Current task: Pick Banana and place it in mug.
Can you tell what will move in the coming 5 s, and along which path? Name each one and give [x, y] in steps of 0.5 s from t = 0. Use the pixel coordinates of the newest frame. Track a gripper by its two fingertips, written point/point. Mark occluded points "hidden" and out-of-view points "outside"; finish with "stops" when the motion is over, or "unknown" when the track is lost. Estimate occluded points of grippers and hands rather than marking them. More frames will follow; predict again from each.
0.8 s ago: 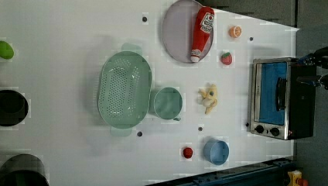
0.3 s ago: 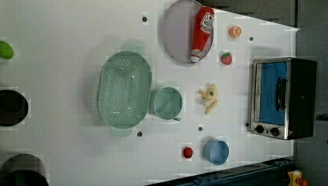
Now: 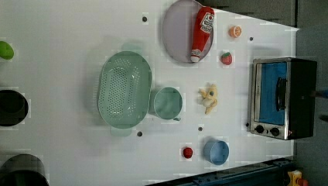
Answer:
yellow peeled banana toy: [209, 99] [209, 99] [209, 99] [209, 99] [213, 96] [220, 92] [244, 92] [244, 94] [213, 98] [182, 101] [163, 104]
black robot gripper: [310, 94]/[320, 118] [245, 100]/[259, 114] [212, 97]/[227, 105] [202, 99]/[217, 106] [204, 100]/[215, 106] [212, 98]/[220, 102] [232, 99]/[239, 104] [233, 99]/[241, 106] [209, 99]/[220, 109] [184, 98]/[198, 112] [192, 93]/[209, 112]

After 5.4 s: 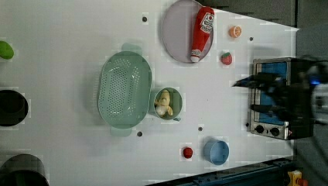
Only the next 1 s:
black robot gripper: [232, 86]/[250, 107] [292, 87]/[304, 112] [313, 92]/[325, 116]

